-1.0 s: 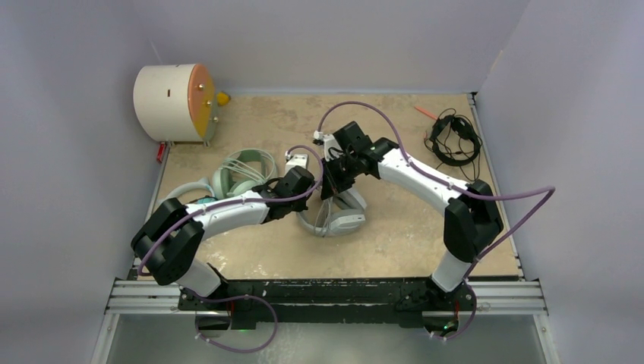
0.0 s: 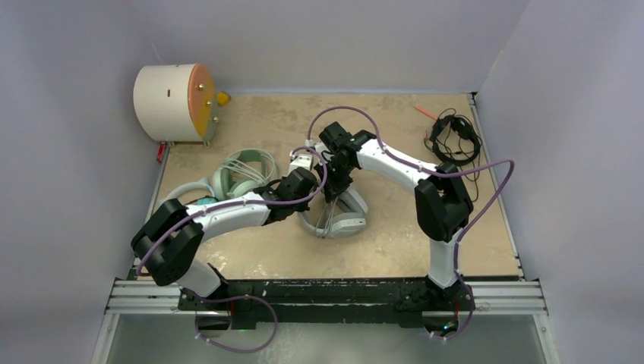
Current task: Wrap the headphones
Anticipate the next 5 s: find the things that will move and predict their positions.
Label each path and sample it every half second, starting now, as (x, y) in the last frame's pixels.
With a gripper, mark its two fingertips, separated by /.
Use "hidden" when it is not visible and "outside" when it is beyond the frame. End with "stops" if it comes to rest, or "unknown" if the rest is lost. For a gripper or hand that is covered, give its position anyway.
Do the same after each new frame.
grey headphones with cable: (334, 211) (334, 211) (335, 210) (344, 202) (338, 208) (332, 204) (323, 189) (317, 159) stops
robot's left gripper: (302, 198)/(304, 199) (299, 197)/(302, 197) (301, 195)/(303, 195) (310, 185)/(313, 186) (304, 194)/(306, 195) (303, 196)/(305, 196) (288, 188)/(290, 188) (287, 163)/(292, 162) (287, 161)/(310, 160) (269, 176)/(297, 181) (242, 178)/(273, 182)
robot's right gripper: (329, 199)/(329, 199) (330, 201)/(330, 201) (330, 203)/(331, 202) (333, 199)/(338, 196) (335, 188)/(341, 185) (330, 182)/(332, 181) (356, 169)/(359, 168) (369, 182)/(376, 181) (366, 205)/(390, 198) (378, 197)/(405, 192) (400, 190)/(429, 189)

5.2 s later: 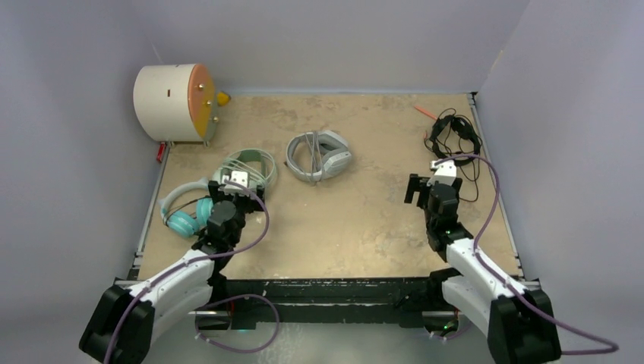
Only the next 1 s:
robot's left gripper: (227, 182)/(259, 185) (210, 171)/(241, 169) (213, 159)/(243, 158)

